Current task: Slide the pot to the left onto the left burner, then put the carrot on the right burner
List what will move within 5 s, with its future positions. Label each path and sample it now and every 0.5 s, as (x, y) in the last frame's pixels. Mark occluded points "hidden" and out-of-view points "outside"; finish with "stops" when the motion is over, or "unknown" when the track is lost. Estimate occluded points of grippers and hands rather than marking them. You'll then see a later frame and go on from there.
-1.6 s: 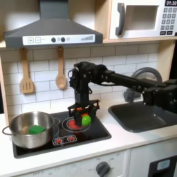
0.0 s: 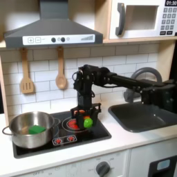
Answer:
orange toy carrot: (84, 118) (83, 118) (82, 120) (82, 121) (82, 121) (80, 122) stops
gripper: (86, 124) (86, 124) (85, 126) (86, 126) (86, 122) (86, 120) (87, 117) (86, 111) (87, 110) (97, 111) (106, 111)

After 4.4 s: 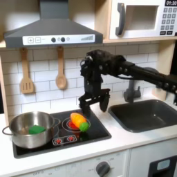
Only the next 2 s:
gripper: (94, 111) (105, 111) (109, 111) (110, 110) (110, 110)

